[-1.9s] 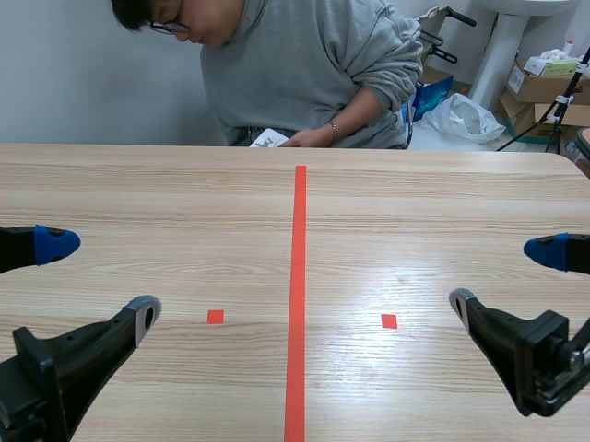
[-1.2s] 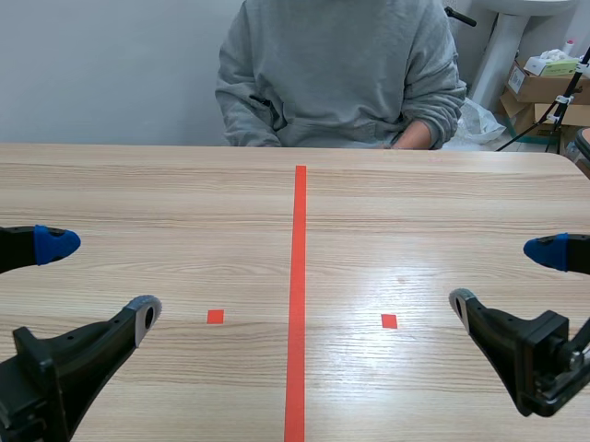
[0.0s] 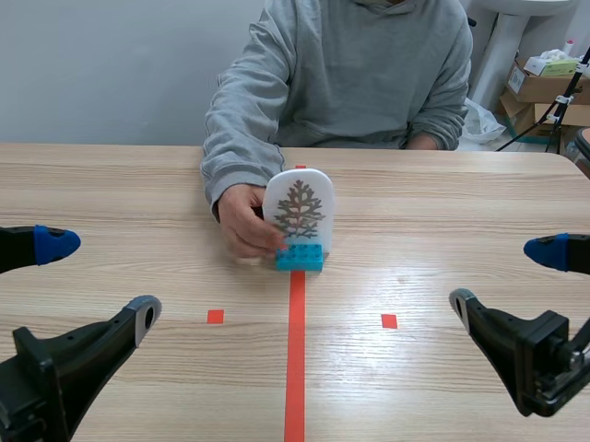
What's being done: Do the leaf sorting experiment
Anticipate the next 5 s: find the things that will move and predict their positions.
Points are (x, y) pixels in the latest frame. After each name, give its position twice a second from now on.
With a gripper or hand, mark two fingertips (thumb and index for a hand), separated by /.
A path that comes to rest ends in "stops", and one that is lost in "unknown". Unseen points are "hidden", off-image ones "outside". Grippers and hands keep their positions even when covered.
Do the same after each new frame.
white card with grey lobed leaf on blue brick: (299, 218) (299, 218) (299, 218) (299, 218) (299, 218) (299, 218) (299, 218) (299, 218) (307, 227) (313, 234) (268, 230)
hand on the left: (275, 217)/(287, 247) (275, 111)/(279, 131) outside outside outside outside outside outside outside outside outside
robot's left gripper: (88, 251)/(159, 306) (88, 251)/(159, 306) (88, 251)/(159, 306) (88, 251)/(159, 306) (96, 259)/(161, 326) (168, 239)/(212, 290) (262, 209)/(303, 255) (300, 211)/(343, 257) (312, 222)/(330, 240) (322, 229)/(322, 229) (295, 226)/(295, 227)

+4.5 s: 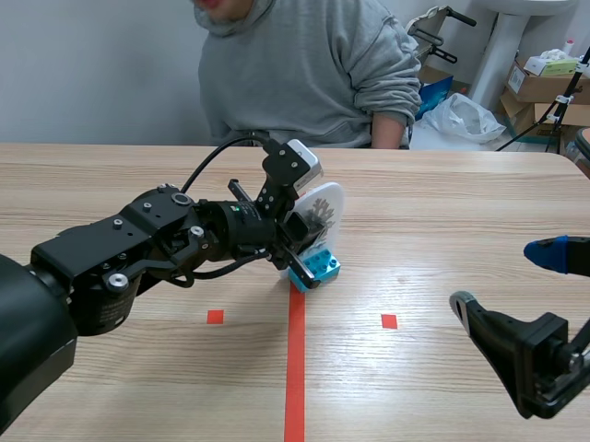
white card with grey lobed leaf on blue brick: (313, 234) (268, 230) (133, 211) (74, 205) stops
green fern leaf card: hidden hidden hidden hidden hidden hidden hidden (279, 139) (288, 156) (299, 216) (299, 216)
hand on the left: outside outside outside outside outside outside outside outside (323, 192)/(289, 200) (336, 262)/(279, 261) outside
robot's left gripper: (322, 229)/(322, 229) (295, 226)/(295, 227) (127, 201)/(128, 201) (76, 188)/(77, 188) (71, 195)/(72, 195) (41, 189)/(101, 191) (13, 232)/(82, 258) (108, 280)/(170, 353) (117, 270)/(186, 331) stops

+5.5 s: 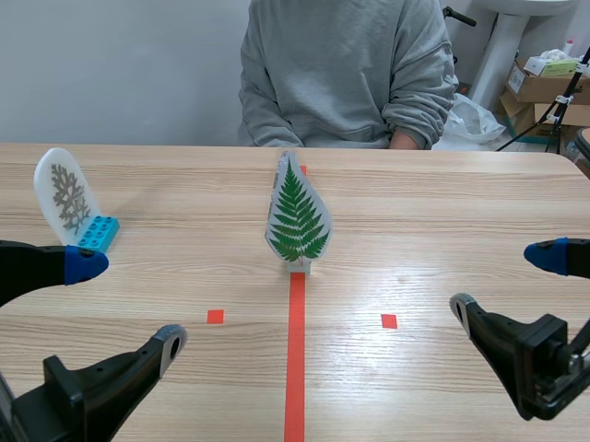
green fern leaf card: (299, 216) (299, 216) (299, 216) (299, 216) (299, 216) (298, 217) (297, 218) (296, 219) (207, 223) (92, 239) (44, 245)
robot's left gripper: (116, 273)/(185, 335) (116, 273)/(185, 335) (116, 273)/(185, 335) (131, 257)/(186, 312) (238, 208)/(280, 248) (285, 211)/(330, 247) (296, 228)/(310, 240) (304, 231)/(304, 231) (282, 237)/(282, 237) (117, 243)/(117, 243) (65, 247)/(65, 247)

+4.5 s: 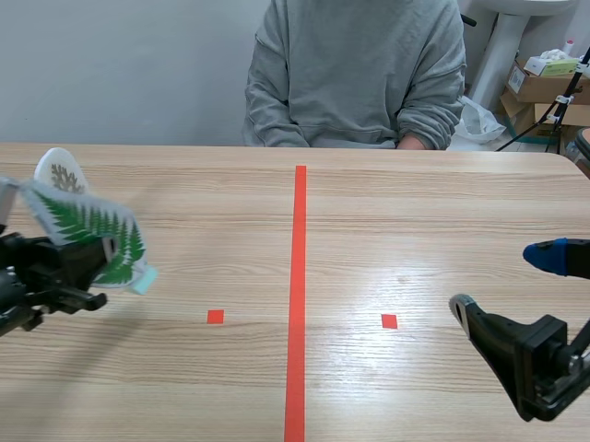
green fern leaf card: (92, 239) (44, 245) stops
small white card with ivy leaf on blue brick: hidden hidden hidden hidden hidden (265, 77) (298, 200) (300, 232) stops
hand on the left: outside outside outside outside outside (254, 82)/(252, 87) (282, 197)/(283, 208) (283, 174)/(263, 180) outside outside outside
robot's left gripper: (117, 243)/(117, 243) (65, 247)/(65, 247) (62, 241)/(62, 241) (49, 242)/(76, 241) (14, 280)/(84, 278) (12, 349)/(85, 385) (84, 240)/(163, 290) (116, 251)/(193, 303) stops

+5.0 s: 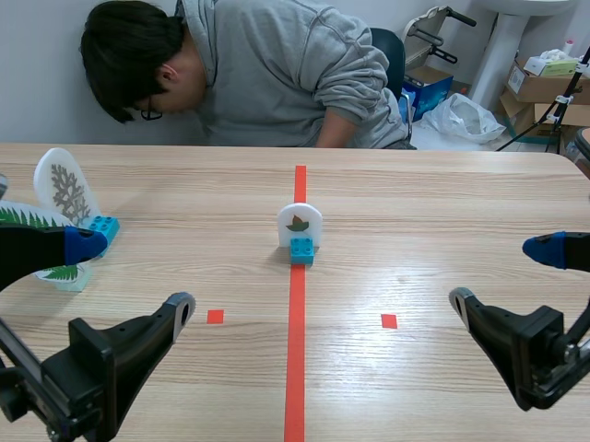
small white card with ivy leaf on blue brick: (300, 232) (300, 232) (300, 232) (298, 234) (296, 235) (296, 235) (296, 237) (298, 240) (319, 231) (434, 215) (514, 210)
robot's left gripper: (116, 251)/(193, 303) (116, 251)/(193, 303) (116, 257)/(192, 310) (115, 270)/(190, 325) stops
robot's right gripper: (456, 285)/(524, 244) (473, 270)/(543, 221) (436, 252)/(477, 214) (300, 226)/(331, 187) (283, 237)/(313, 203) (267, 236)/(299, 203) (277, 228)/(299, 205) (287, 230)/(293, 224) (305, 225)/(307, 222) (482, 180)/(486, 180) (519, 198)/(524, 197)

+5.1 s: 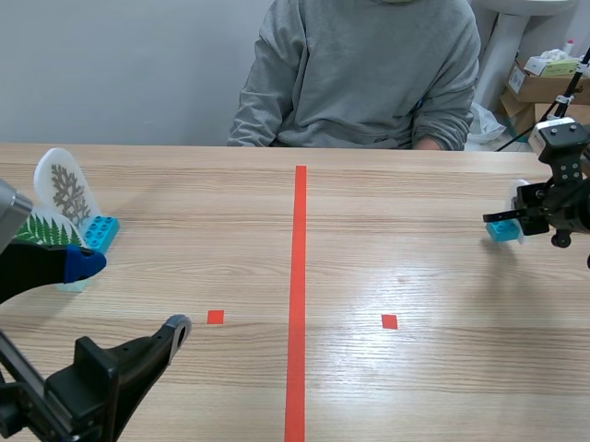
small white card with ivy leaf on blue brick: (513, 213) (512, 232) stops
white card with ginkgo leaf: hidden hidden hidden hidden (308, 151) (308, 247) stops
hand on the left: outside outside outside outside (287, 130)/(294, 149) (283, 228)/(289, 252) (296, 194)/(298, 200) (317, 128)/(312, 118) outside outside outside
robot's right gripper: (518, 199)/(523, 198) (511, 221)/(528, 219) (490, 241)/(553, 235) (523, 266)/(588, 248) (491, 338)/(553, 291) (467, 331)/(530, 278) (467, 330)/(530, 278) (467, 326)/(530, 274) (466, 323)/(529, 272) (472, 336)/(534, 280) (438, 286)/(482, 234)

